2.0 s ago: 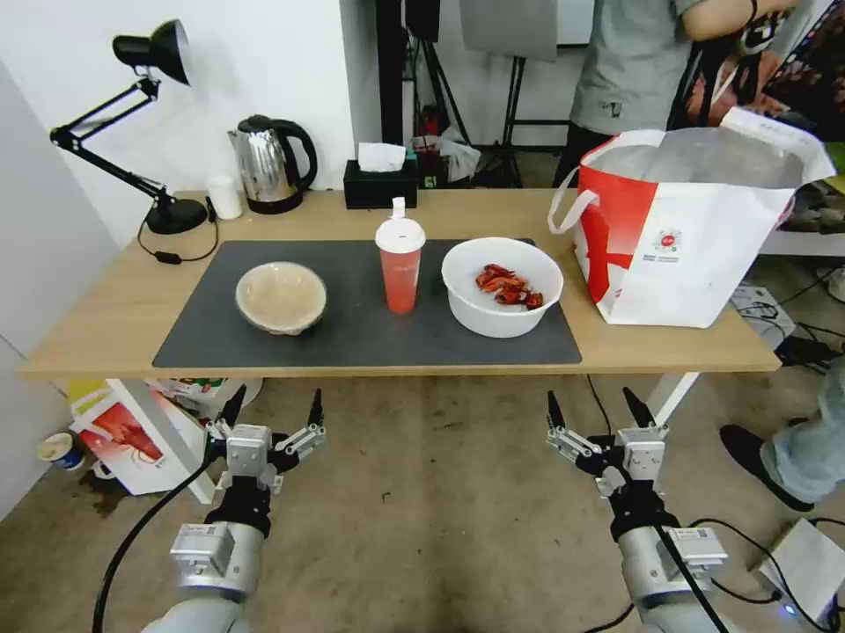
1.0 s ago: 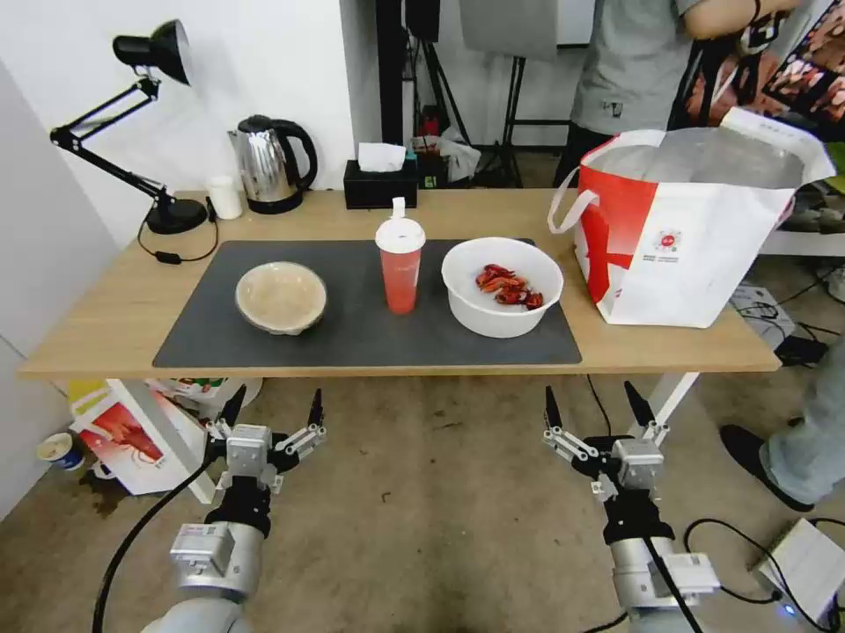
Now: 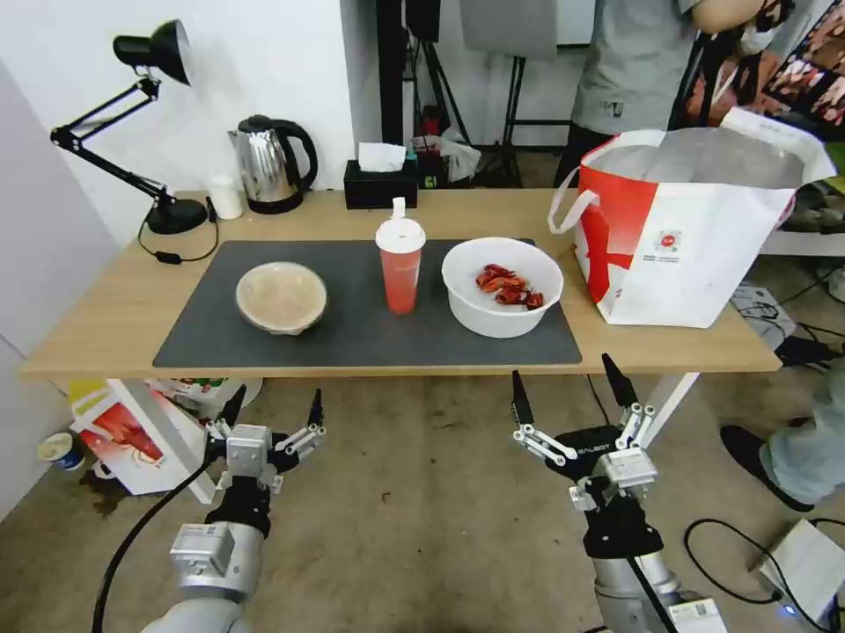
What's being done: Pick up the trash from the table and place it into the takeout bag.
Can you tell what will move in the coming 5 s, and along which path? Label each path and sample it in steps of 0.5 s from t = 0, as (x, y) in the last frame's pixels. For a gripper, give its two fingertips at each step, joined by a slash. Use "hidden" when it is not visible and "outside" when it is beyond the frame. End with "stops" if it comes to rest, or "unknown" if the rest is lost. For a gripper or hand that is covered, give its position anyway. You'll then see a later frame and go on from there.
robot's right gripper: (603, 356)/(517, 372) (595, 341)/(514, 358) (615, 309)/(534, 332) (624, 257)/(543, 298) (574, 243)/(505, 303) (562, 215)/(514, 280) (595, 201)/(563, 267) (552, 203)/(548, 280) (508, 212)/(513, 300) (498, 238)/(512, 316) (513, 272)/(528, 345)

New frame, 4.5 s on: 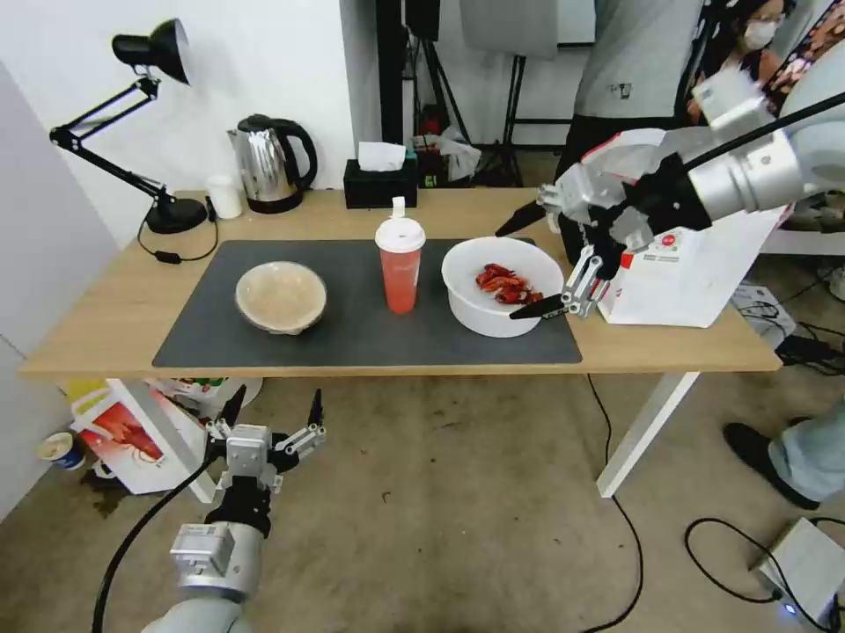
robot's right gripper: (498, 238)/(512, 316) (513, 272)/(528, 345) (509, 274)/(522, 341) (518, 268)/(526, 330) (518, 266)/(527, 325) (500, 265)/(508, 321) (492, 274)/(499, 327) (500, 279)/(506, 329) (507, 280)/(511, 329) (502, 292)/(506, 340) (498, 299)/(500, 345)

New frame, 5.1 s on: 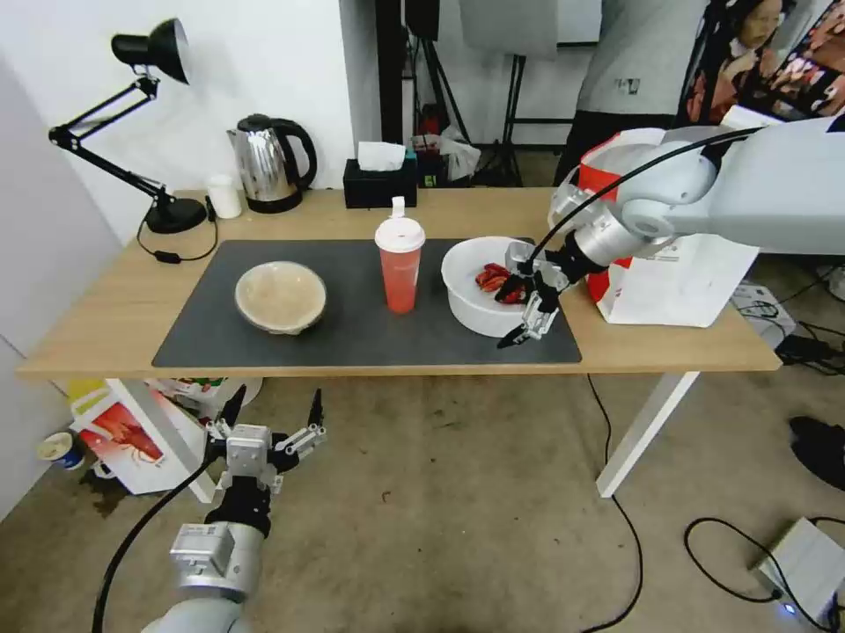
robot's right gripper: (498, 299)/(500, 345) (494, 301)/(494, 326) (496, 305)/(496, 321) (495, 314)/(495, 316) (495, 311)/(495, 311) (494, 294)/(492, 311) (489, 276)/(485, 314) (485, 276)/(480, 314) (476, 284)/(470, 322) (474, 294)/(468, 328) (474, 305)/(471, 319)

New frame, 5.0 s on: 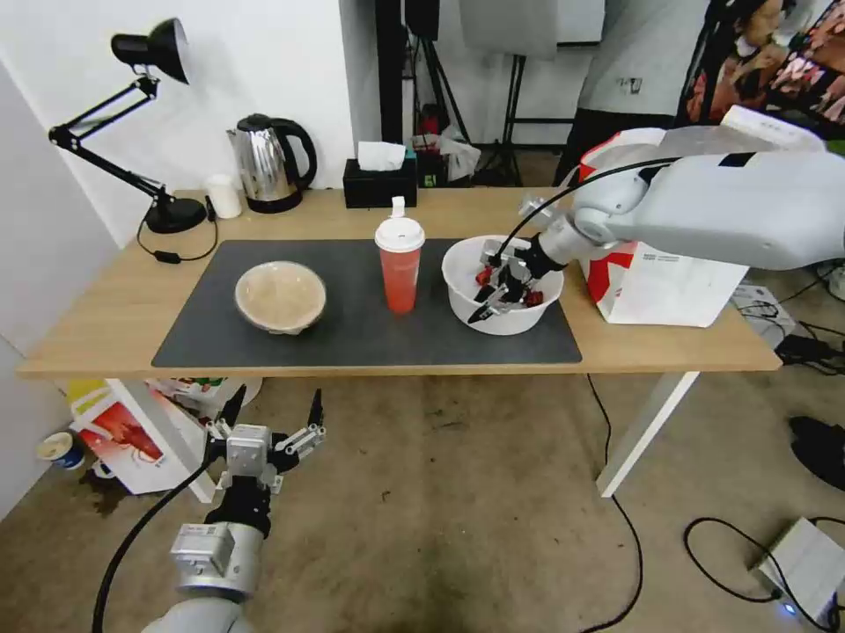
white plastic bowl with crayfish shells: (503, 284) (488, 280) (501, 278) (511, 274) (508, 239) (495, 213) (480, 190) (488, 169) (505, 145) (512, 126) (530, 110)
robot's right gripper: (474, 305)/(471, 319) (476, 306)/(476, 307) (485, 300)/(485, 300) (499, 289)/(499, 290) (493, 250)/(493, 251) (470, 218)/(469, 219) (459, 201)/(459, 201) (479, 180)/(479, 181) (495, 157)/(495, 157) (504, 134)/(504, 135) (517, 118)/(517, 119)

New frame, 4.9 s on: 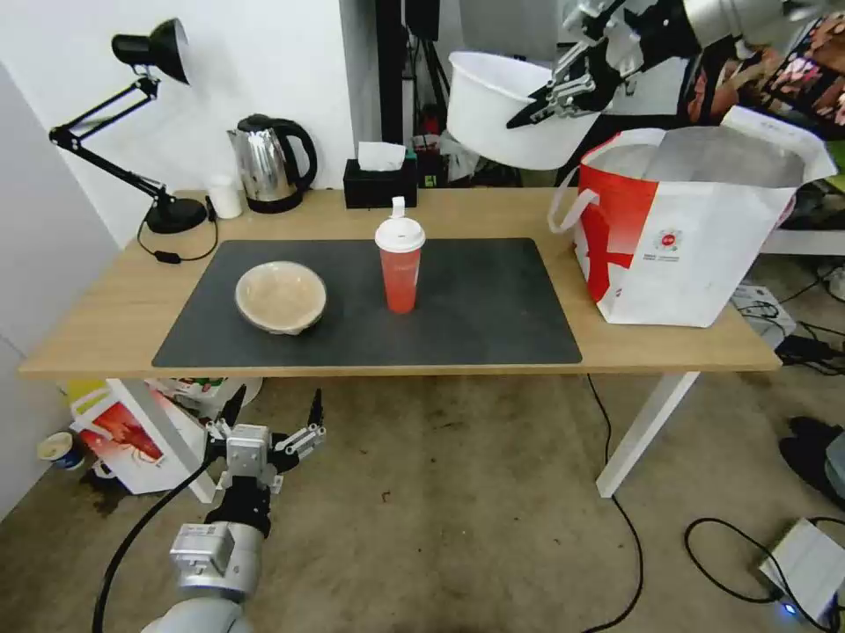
white plastic bowl with crayfish shells: (522, 111) (564, 106) (602, 101) (619, 93) (642, 102) (668, 120) (688, 123) (703, 116) (697, 116) stops
robot's right gripper: (513, 120)/(513, 121) (553, 113)/(553, 114) (594, 110)/(594, 110) (607, 99)/(607, 100) (637, 115)/(637, 116) (658, 137)/(658, 137) (678, 141)/(677, 142) (690, 130)/(690, 131) (683, 134)/(683, 134) (669, 135)/(669, 136) (664, 133)/(663, 134)

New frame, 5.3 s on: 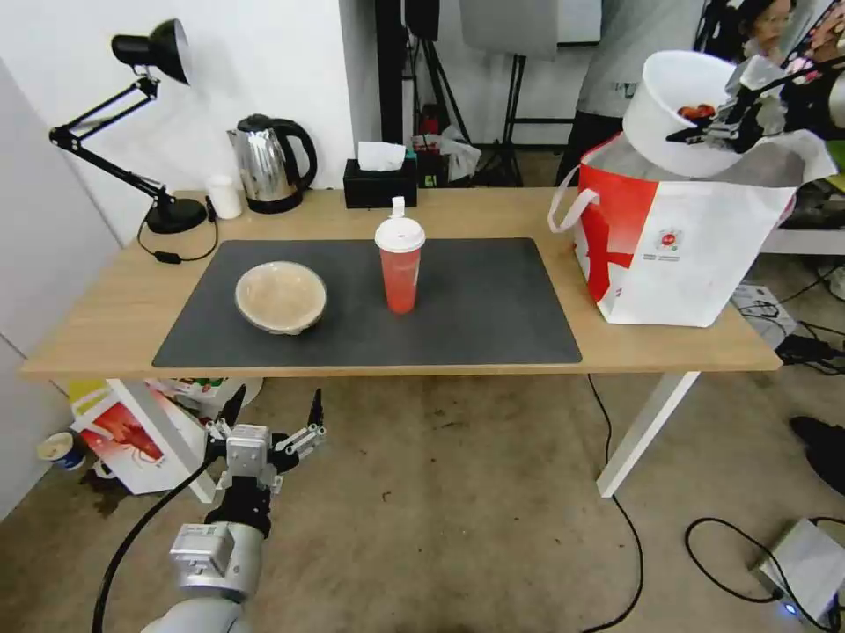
robot's right gripper: (673, 134)/(673, 135) (678, 141)/(678, 142) (687, 130)/(675, 150) (688, 117)/(658, 169) (608, 108)/(578, 162) (590, 83)/(556, 136) (583, 78)/(544, 129) (630, 82)/(577, 135) (645, 126)/(588, 174) (645, 150)/(585, 193) (662, 208)/(594, 239)

